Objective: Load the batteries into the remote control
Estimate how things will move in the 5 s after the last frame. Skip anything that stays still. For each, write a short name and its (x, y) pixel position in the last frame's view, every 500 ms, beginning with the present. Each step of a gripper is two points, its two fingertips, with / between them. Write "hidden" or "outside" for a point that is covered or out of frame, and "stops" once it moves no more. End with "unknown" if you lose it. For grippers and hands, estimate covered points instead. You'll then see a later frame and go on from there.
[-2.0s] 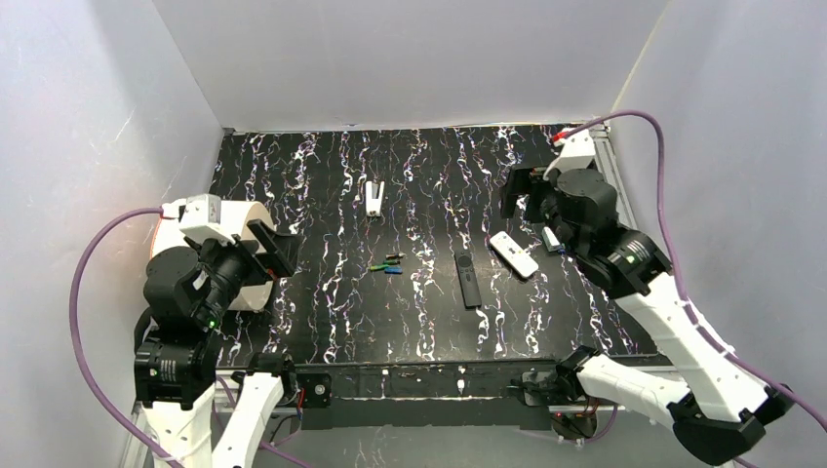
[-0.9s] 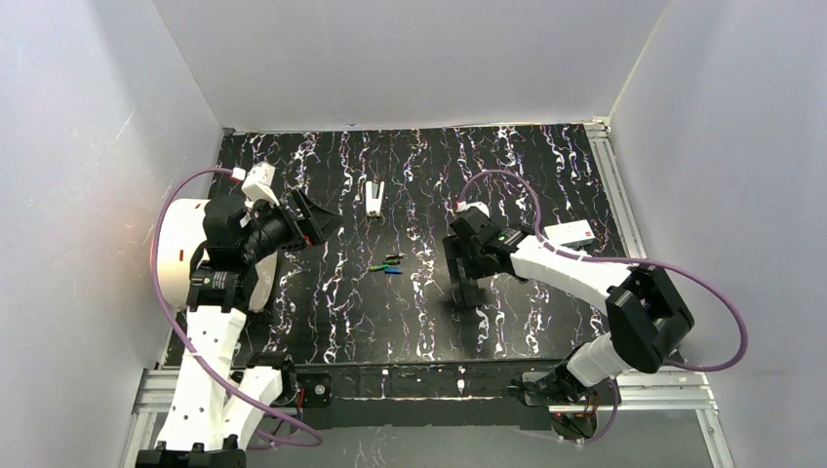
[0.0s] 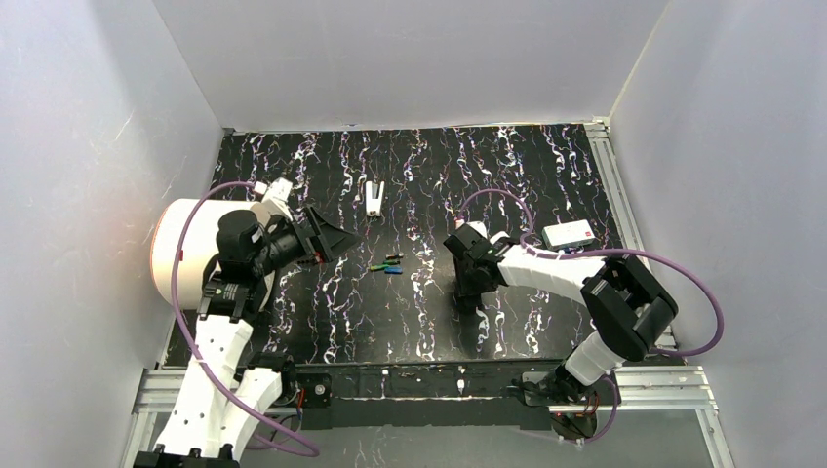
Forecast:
black remote control: (468, 279) (439, 239) (411, 215) (387, 232) (373, 236) (361, 230) (351, 237) (347, 223) (345, 194) (356, 201) (363, 203)
black battery cover: hidden hidden hidden (382, 260) (380, 256) (371, 247) (364, 256) (362, 244) (361, 223) (372, 227) (380, 226)
robot's left gripper: (340, 240)/(361, 236) (349, 249)/(369, 242) (364, 226)/(378, 214) (372, 224)/(384, 212) (380, 218)/(381, 214) (358, 211)/(364, 204) (346, 226)/(353, 216) (339, 238)/(357, 217) (340, 202)/(356, 191) (363, 183)/(367, 180) (366, 188)/(367, 186)
robot's right gripper: (464, 292)/(476, 290) (439, 270)/(452, 270) (405, 231)/(413, 234) (381, 241)/(384, 242) (374, 246)/(375, 248) (374, 241)/(388, 237) (350, 254)/(370, 245) (350, 254)/(352, 254) (356, 221)/(356, 221) (364, 225)/(364, 226) (375, 222)/(374, 223)

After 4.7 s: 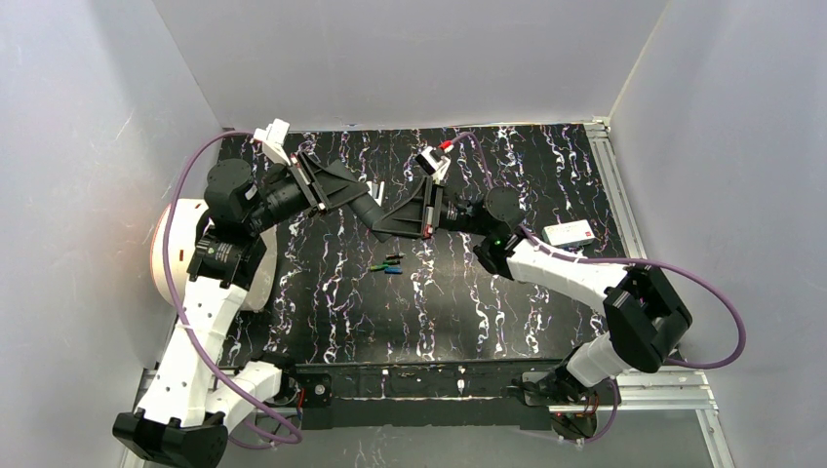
black remote control: (362, 203) (364, 203) (361, 204) (360, 206) (360, 208) (357, 209) (358, 212) (358, 215) (358, 219) (355, 226) (350, 234)
black battery cover: (379, 226) (381, 226) (380, 225) (381, 225) (382, 225) (380, 224) (381, 227) (382, 230) (382, 237) (383, 237) (409, 244)
robot's left gripper: (365, 186)/(367, 184) (367, 187)/(368, 186) (361, 191)/(362, 190) (357, 192)/(358, 190) (355, 190)/(355, 188) (356, 199)/(356, 197) (357, 201)/(357, 199) (357, 206)/(358, 204) (359, 210)/(360, 209) (359, 212)/(360, 211) (348, 225)/(349, 224)
robot's right gripper: (372, 224)/(371, 225) (375, 221)/(374, 223) (363, 210)/(363, 216) (371, 216)/(370, 218) (366, 211)/(366, 217) (375, 222)/(379, 235) (384, 232)/(388, 241) (386, 238)/(387, 241) (385, 246)/(387, 249) (385, 246)/(386, 248) (400, 239)/(401, 240)

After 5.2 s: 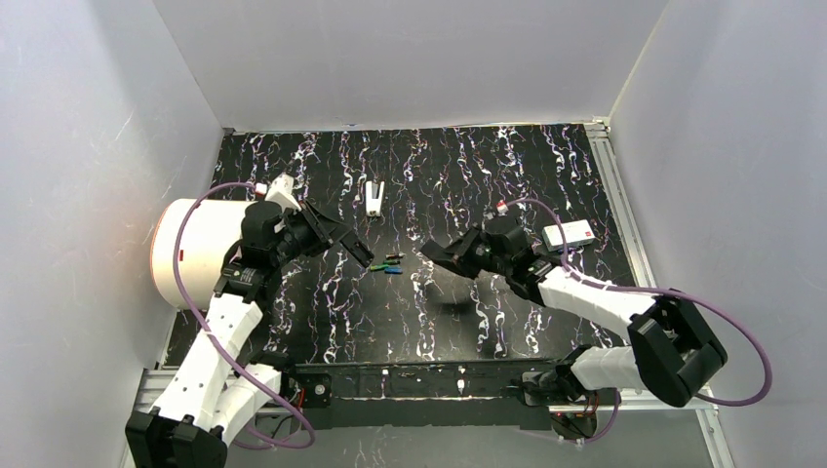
black remote control: (346, 238) (355, 246) (363, 247) (366, 249) (368, 255) (367, 255) (365, 248) (357, 241) (323, 245) (312, 254) (308, 258)
black battery cover: (433, 251) (451, 279) stops
robot's left gripper: (346, 227)/(348, 226) (357, 233)/(358, 233) (366, 234)/(367, 235) (370, 237)/(371, 238) (374, 244)/(375, 246) (373, 245)/(374, 246) (371, 234)/(373, 238) (364, 228)/(365, 228) (323, 233)/(325, 233) (314, 243)/(316, 243) (308, 247)/(311, 246)
robot's right gripper: (432, 257)/(433, 259) (451, 284)/(452, 285) (451, 284)/(463, 297) (432, 259)/(452, 267) (387, 287)/(390, 269) (376, 272)/(377, 270) (374, 265)/(375, 264) (374, 262)/(383, 259) (399, 254)/(411, 260) (391, 260)/(403, 267) (381, 267)/(396, 262)

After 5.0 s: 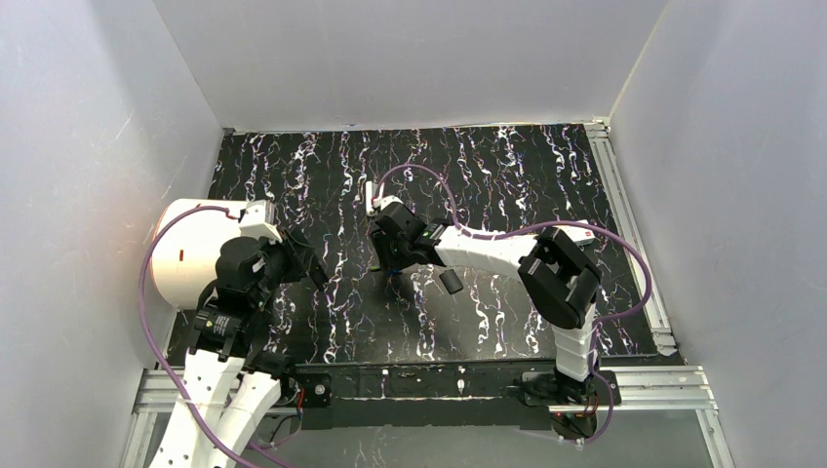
black remote control: (308, 259) (308, 259) (308, 260) (316, 254) (339, 239) (361, 224) (383, 211) (401, 203) (409, 201) stops
blue battery: (393, 271) hidden hidden hidden hidden hidden (423, 200) (419, 208) (417, 213) stops
robot's left gripper: (308, 247)/(310, 247) (306, 248)/(309, 247) (307, 248)/(309, 248) (310, 249)/(313, 249) (313, 250)/(316, 249) (343, 232)/(345, 231) (398, 191)/(399, 189) (410, 190)/(410, 189) (417, 192)/(417, 191) stops
robot's right gripper: (381, 268)/(395, 262) (388, 279)/(395, 269) (391, 277)/(397, 267) (389, 276)/(393, 270) (392, 276)/(392, 275) (408, 246)/(409, 245) (417, 205)/(418, 204) (419, 212)/(421, 211) (415, 215)/(417, 215) (419, 223)/(421, 222) (412, 225)/(420, 221)

